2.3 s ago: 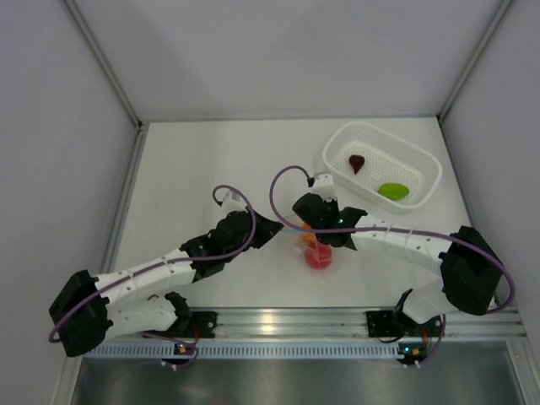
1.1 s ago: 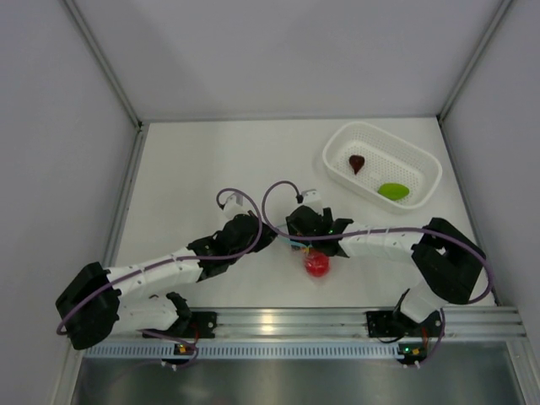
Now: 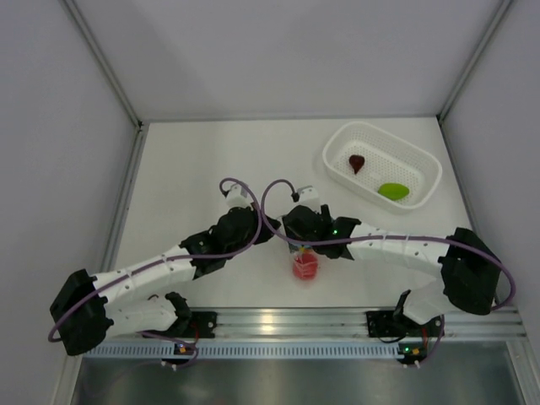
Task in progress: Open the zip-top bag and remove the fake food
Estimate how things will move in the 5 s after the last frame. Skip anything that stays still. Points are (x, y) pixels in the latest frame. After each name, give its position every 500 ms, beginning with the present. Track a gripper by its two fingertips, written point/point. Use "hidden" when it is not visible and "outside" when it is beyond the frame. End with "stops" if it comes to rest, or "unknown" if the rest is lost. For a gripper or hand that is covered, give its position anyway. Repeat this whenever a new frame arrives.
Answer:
clear zip-top bag with blue seal: (302, 251) (309, 253) (308, 253) (303, 248) (301, 243) (301, 241) stops
fake orange: hidden (305, 231) (304, 230) (311, 226) (351, 196) (379, 170) (382, 167) (368, 172) (344, 167) hidden (344, 168)
red fake tomato: (305, 266) (317, 255) (312, 248) (305, 248) (303, 248) (303, 248) (302, 248) (302, 248) (301, 248) (297, 246) (293, 243)
green fake fruit: (393, 191) (393, 191) (393, 191) (393, 191) (393, 191) (393, 191) (393, 191) (396, 192) (402, 197) hidden (402, 197)
robot's right gripper: (294, 239)/(317, 232) (294, 228)/(318, 222) (288, 233)/(311, 225) (288, 222)/(312, 213) (345, 172)/(372, 173) (376, 169)/(400, 175) (371, 160)/(394, 165) (368, 156)/(396, 162) (355, 160)/(376, 165) (322, 178)/(337, 179) (299, 205)/(308, 205)

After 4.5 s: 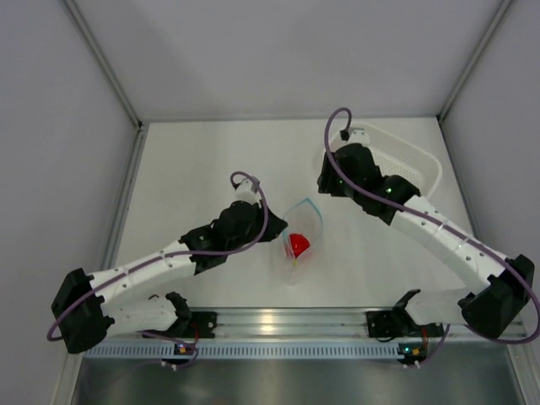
clear zip-top bag with blue seal: (300, 240) (297, 240) (293, 242) (289, 244) (286, 245) (284, 246) (283, 248) stops
red fake tomato: (297, 246) (293, 243) (291, 244) (288, 245) (285, 246) (282, 248) (281, 253) (285, 262) (285, 267) (285, 265) (285, 260)
robot's left gripper: (285, 224)/(285, 224) (283, 221)/(283, 221) (279, 223)/(280, 223) (276, 226)/(276, 226) (273, 225)/(273, 225) (267, 226)/(267, 226) (263, 228)/(263, 228) stops
robot's right gripper: (320, 180)/(335, 181) (298, 207)/(306, 206) (291, 221)/(297, 221) (286, 225)/(291, 225) (279, 222)/(283, 222) (278, 226)/(282, 227) (272, 241)/(290, 240) (272, 252)/(298, 249) (273, 257)/(294, 254) (273, 257)/(294, 254) (270, 249)/(291, 243)

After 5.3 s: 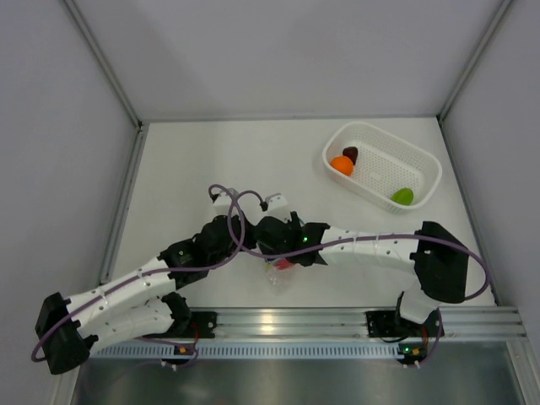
clear zip-top bag with blue seal: (279, 251) (278, 250) (276, 249) (276, 247) (276, 242) (269, 240) (256, 234) (216, 216) (217, 197) (233, 199) (235, 192)
red fake tomato: (283, 256) (279, 249) (280, 244) (288, 223) (349, 172) (379, 167) (385, 170) (389, 181) stops
robot's left gripper: (260, 230)/(260, 230) (261, 229)/(261, 229) (260, 228)/(260, 228) (262, 229)/(262, 229) (260, 228)/(260, 228) (255, 229)/(255, 229) (244, 221)/(244, 221) (204, 201)/(204, 201) (201, 180)/(201, 180) (220, 171)/(238, 168) (186, 170)/(219, 159)
robot's right gripper: (268, 248)/(288, 239) (262, 240)/(282, 230) (262, 235)/(282, 224) (262, 212)/(283, 202) (344, 150)/(367, 152) (381, 149)/(402, 156) (375, 155)/(402, 163) (371, 145)/(398, 156) (381, 147)/(408, 160) (364, 176)/(395, 177) (392, 189)/(429, 189)

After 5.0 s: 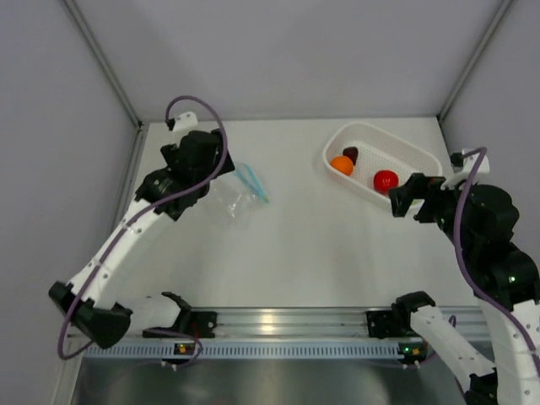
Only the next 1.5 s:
robot's left gripper: (190, 167)/(222, 157) (157, 210)/(191, 205) (146, 220)/(181, 214) (147, 220)/(182, 214)
robot's right gripper: (390, 188)/(426, 188) (402, 200)/(441, 200) (404, 210)/(443, 211) (403, 211)/(442, 213)

